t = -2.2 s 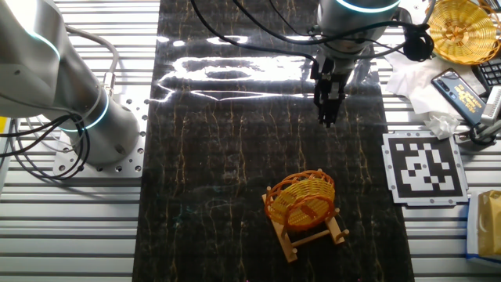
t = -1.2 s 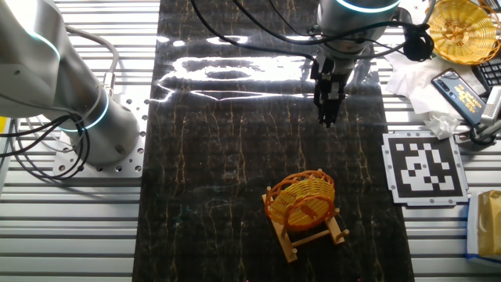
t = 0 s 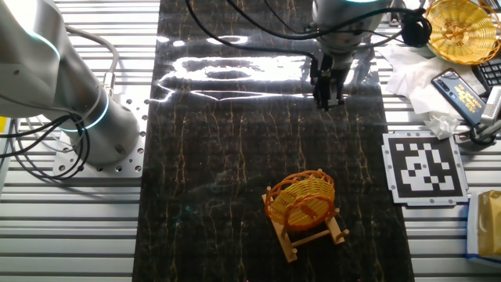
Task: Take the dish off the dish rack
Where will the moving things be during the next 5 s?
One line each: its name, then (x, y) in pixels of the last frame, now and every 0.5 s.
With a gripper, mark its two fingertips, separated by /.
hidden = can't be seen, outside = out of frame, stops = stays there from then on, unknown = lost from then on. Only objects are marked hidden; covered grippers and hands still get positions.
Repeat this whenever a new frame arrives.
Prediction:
gripper: (319, 98)/(321, 111) (314, 106)/(314, 106) (314, 107)/(314, 107) (306, 113)/(306, 113) (297, 127)/(297, 127) (291, 133)/(291, 133) (305, 126)/(305, 126) (309, 126)/(309, 126) (304, 139)/(304, 140) (299, 147)/(310, 152) (308, 152)/(318, 158)

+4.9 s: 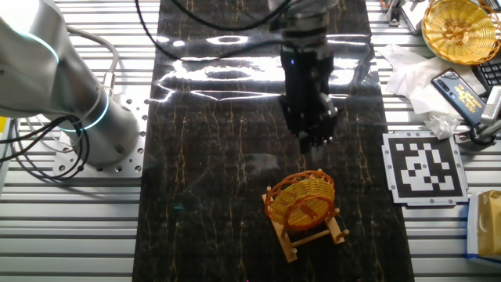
gripper: (304, 150)/(319, 157) (313, 156)/(320, 161) (307, 153)/(325, 166) (305, 161)/(322, 168) (309, 164)/(316, 167) (308, 163)/(315, 165) (311, 162)/(319, 165) (314, 163)/(315, 163) (311, 162)/(317, 165) (311, 162)/(317, 165) (306, 160)/(320, 167)

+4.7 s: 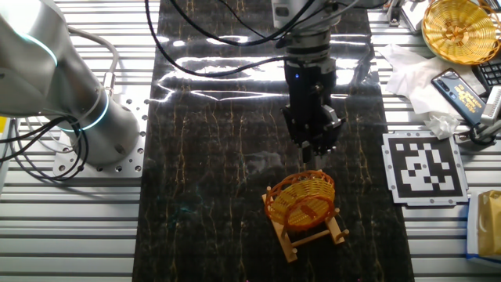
gripper: (311, 161)/(319, 164) (307, 159)/(321, 166) (304, 163)/(319, 169) (303, 168)/(318, 174) (293, 176)/(308, 183) (295, 175)/(309, 183) (293, 180)/(304, 186) (296, 186)/(303, 190) (296, 186)/(303, 190) (300, 187)/(304, 188) (301, 185)/(304, 186)

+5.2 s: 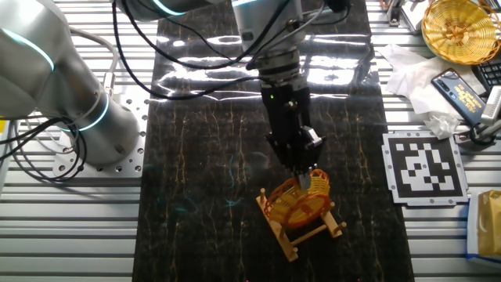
yellow woven dish with orange rim: (298, 198) (299, 199) (297, 196) (295, 191) (294, 187) (293, 179) (291, 172) (294, 162) (291, 149) (292, 133) (294, 118)
wooden peg dish rack: (300, 215) (299, 217) (297, 215) (295, 211) (295, 210) stops
gripper: (302, 185)/(304, 185) (306, 184)/(309, 184) (305, 178)/(307, 178) (301, 173)/(303, 173) (305, 169)/(307, 169) (303, 161)/(306, 161) (300, 147)/(303, 147) (304, 134)/(307, 133) (299, 124)/(302, 122) (299, 112)/(302, 112) (298, 110)/(300, 111)

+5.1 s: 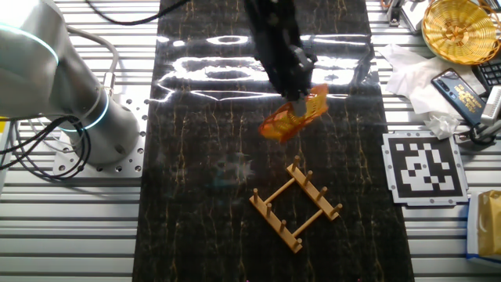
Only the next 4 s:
yellow woven dish with orange rim: (294, 114) (306, 91) (314, 86) (320, 85) (323, 96) (324, 116) (323, 121) stops
gripper: (301, 108)/(303, 109) (312, 103)/(314, 106) (320, 102)/(321, 105) (319, 109)/(319, 112) (315, 114)/(315, 116) (313, 113)/(314, 119) (310, 109)/(314, 124) (306, 106)/(317, 130) (307, 113)/(317, 127)

